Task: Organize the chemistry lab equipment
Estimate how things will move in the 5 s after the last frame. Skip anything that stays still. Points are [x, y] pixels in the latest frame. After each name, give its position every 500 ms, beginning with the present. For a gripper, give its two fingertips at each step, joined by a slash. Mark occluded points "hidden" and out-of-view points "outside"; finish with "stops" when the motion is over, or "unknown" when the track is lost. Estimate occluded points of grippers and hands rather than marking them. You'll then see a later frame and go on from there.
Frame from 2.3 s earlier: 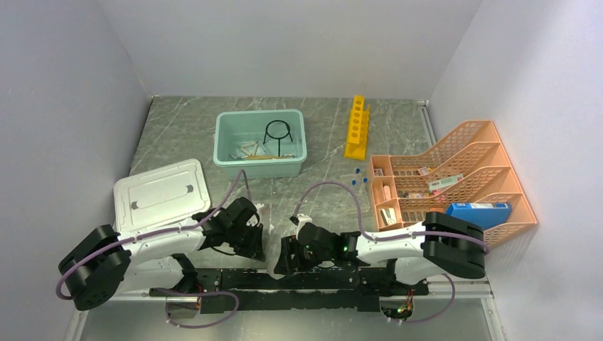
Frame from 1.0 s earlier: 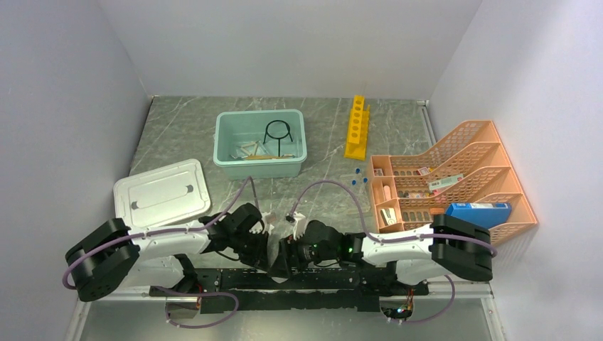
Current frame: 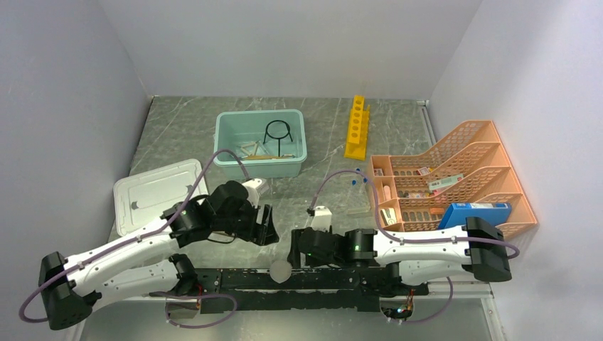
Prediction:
robot's left gripper: [261, 231]/[278, 238] [256, 239]/[277, 246] [268, 263]/[296, 270] [268, 270]/[297, 269] [265, 270]/[292, 268] [268, 270]/[294, 271] [270, 270]/[294, 271] [268, 272]/[292, 272] [268, 272]/[291, 272] stops
robot's right gripper: [289, 258]/[310, 254] [306, 236]/[333, 235] [319, 219]/[345, 220] [320, 223]/[345, 223] [319, 226]/[343, 225] [319, 226]/[343, 226] [320, 226]/[344, 226] [319, 226]/[343, 226] [319, 225]/[343, 225] [320, 226]/[343, 226] [315, 229]/[337, 228]

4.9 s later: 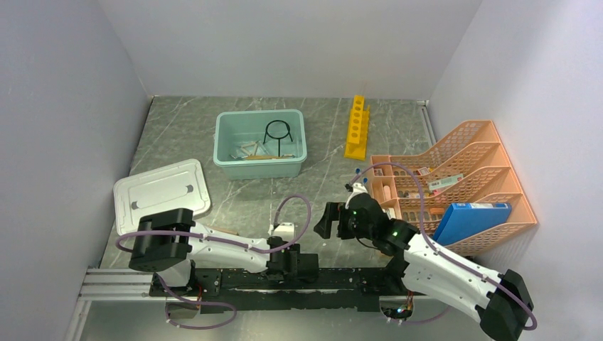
robot's left gripper: [272, 271]/[291, 271] [287, 263]/[287, 263] [280, 258]/[286, 258] [266, 263]/[282, 263] [274, 265]/[290, 263] [275, 265]/[289, 264] [276, 265]/[287, 263] [286, 222]/[294, 221] [273, 234]/[287, 233] [272, 251]/[286, 251] [275, 259]/[288, 257]
robot's right gripper: [315, 228]/[337, 227] [312, 239]/[333, 236] [309, 248]/[325, 246] [302, 264]/[314, 261] [291, 266]/[304, 264] [284, 265]/[296, 265] [284, 266]/[295, 266] [269, 226]/[274, 222] [288, 240]/[299, 239] [300, 259]/[314, 260] [296, 257]/[309, 262]

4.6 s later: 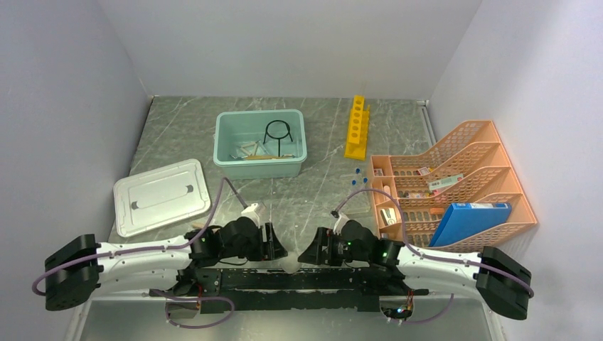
robot's left gripper: [273, 253]/[287, 252] [276, 260]/[288, 257] [282, 264]/[293, 260] [279, 261]/[289, 256] [278, 257]/[289, 252] [281, 256]/[292, 252] [277, 259]/[288, 256] [277, 264]/[289, 260] stops
robot's right gripper: [299, 259]/[313, 260] [295, 256]/[309, 263] [292, 255]/[305, 263] [291, 254]/[303, 262] [293, 251]/[306, 259] [289, 251]/[303, 258] [290, 253]/[304, 260] [289, 257]/[303, 263] [288, 260]/[303, 266] stops

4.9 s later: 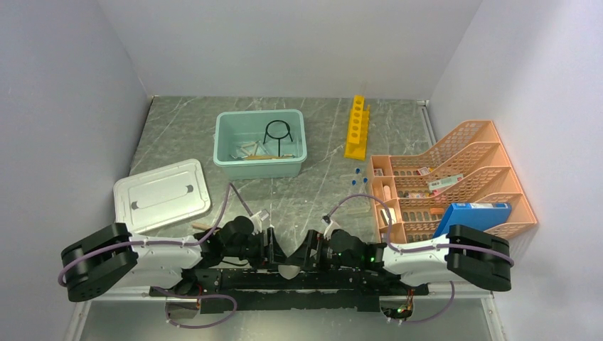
small white dish: [289, 268] [289, 268] [290, 268] [292, 268] hidden hidden hidden [281, 247] hidden [275, 283] [275, 283]
robot's left gripper: [279, 266]/[290, 262] [280, 266]/[289, 261] [282, 266]/[291, 259] [286, 266]/[293, 259] [318, 257]/[320, 252] [317, 245]/[317, 239] [300, 231]/[299, 230] [265, 206]/[278, 206] [248, 218]/[263, 218] [248, 220]/[263, 221] [248, 225]/[264, 226]
robot's right gripper: [286, 261]/[300, 266] [285, 262]/[299, 266] [288, 261]/[301, 266] [290, 260]/[303, 266] [291, 247]/[301, 254] [293, 245]/[301, 252] [291, 241]/[300, 247] [296, 235]/[315, 238] [266, 231]/[279, 232] [273, 264]/[281, 265] [271, 272]/[285, 267]

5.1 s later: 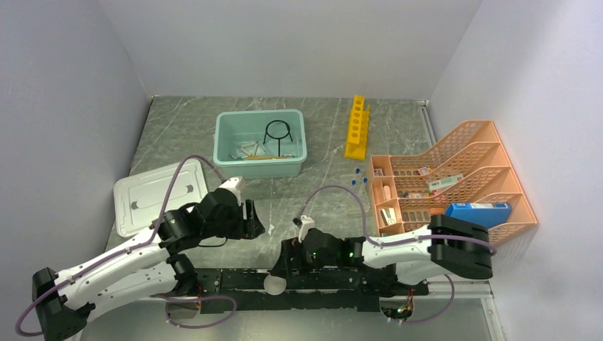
small white dish: [275, 283] [275, 283] [275, 283] [275, 283] [275, 283] [276, 283] [276, 281] [275, 277] hidden [293, 216] [291, 216]
robot's left gripper: [247, 227]/[264, 228] [255, 261]/[276, 266] [264, 282]/[293, 283] [263, 283]/[292, 279] [262, 283]/[290, 280] [264, 282]/[289, 283] [266, 282]/[287, 283] [264, 277]/[284, 278] [274, 249]/[293, 248] [287, 224]/[300, 222] [293, 222]/[301, 218]
robot's right gripper: [272, 272]/[288, 266] [296, 259]/[319, 253] [308, 254]/[331, 248] [310, 257]/[332, 250] [311, 257]/[333, 250] [311, 257]/[333, 251] [311, 257]/[333, 251] [311, 256]/[333, 250] [308, 258]/[328, 251] [300, 257]/[314, 246] [285, 237]/[300, 223]

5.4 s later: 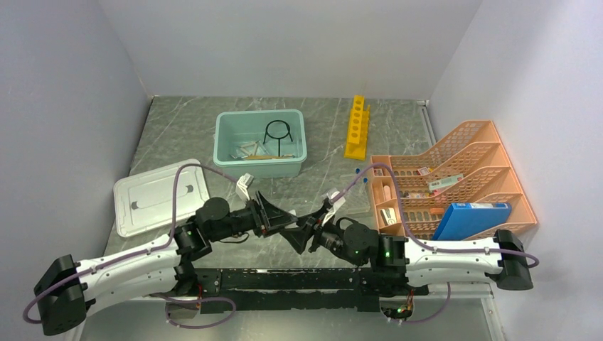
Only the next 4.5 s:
small white dish: [288, 218] [284, 216] hidden [248, 154] hidden hidden hidden [247, 148] stops
robot's left gripper: [291, 223]/[296, 217] [288, 223]/[291, 216] [282, 202]/[293, 195] [229, 156]/[256, 150] [193, 171]/[225, 168] [201, 184]/[232, 182] [212, 218]/[238, 209] [213, 227]/[233, 212] [211, 234]/[228, 219] [218, 232]/[224, 226]
robot's right gripper: [281, 230]/[293, 219] [282, 223]/[282, 223] [275, 207]/[276, 207] [258, 161]/[258, 161] [237, 141]/[237, 141] [242, 154]/[249, 149] [246, 149]/[264, 139] [263, 149]/[283, 140] [268, 160]/[288, 152] [271, 165]/[291, 157]

